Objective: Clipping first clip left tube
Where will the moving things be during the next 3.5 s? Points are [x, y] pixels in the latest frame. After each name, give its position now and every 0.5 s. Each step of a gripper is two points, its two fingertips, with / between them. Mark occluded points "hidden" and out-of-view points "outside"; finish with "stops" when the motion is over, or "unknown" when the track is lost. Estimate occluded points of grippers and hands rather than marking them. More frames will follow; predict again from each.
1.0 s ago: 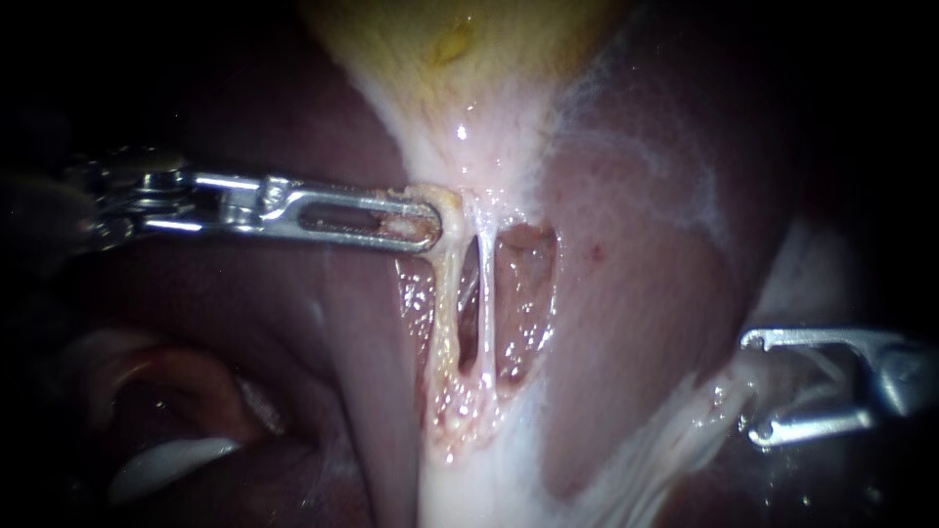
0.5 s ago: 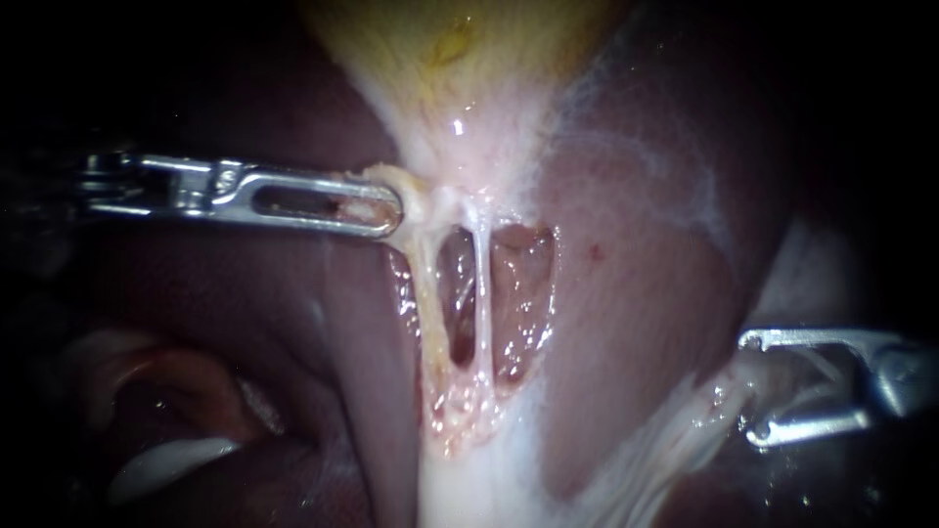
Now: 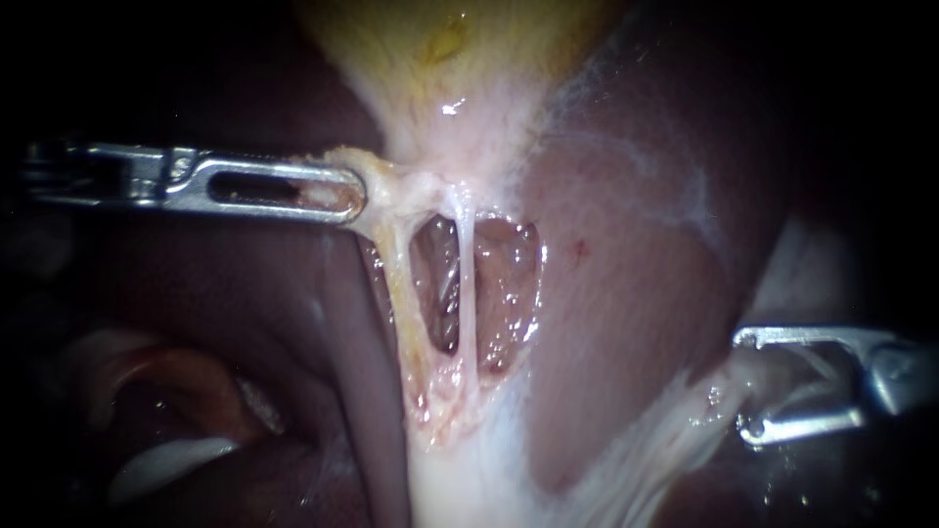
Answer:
white surgical clip: [792, 380] [707, 356] [571, 351] [529, 354] [487, 357] [448, 358] [414, 359] [389, 367]
right gripper: [734, 337]/[738, 434] [651, 312]/[653, 412] [519, 308]/[515, 403] [482, 314]/[474, 404] [445, 319]/[434, 406] [414, 320]/[396, 402] [364, 330]/[367, 402] [339, 337]/[339, 414]

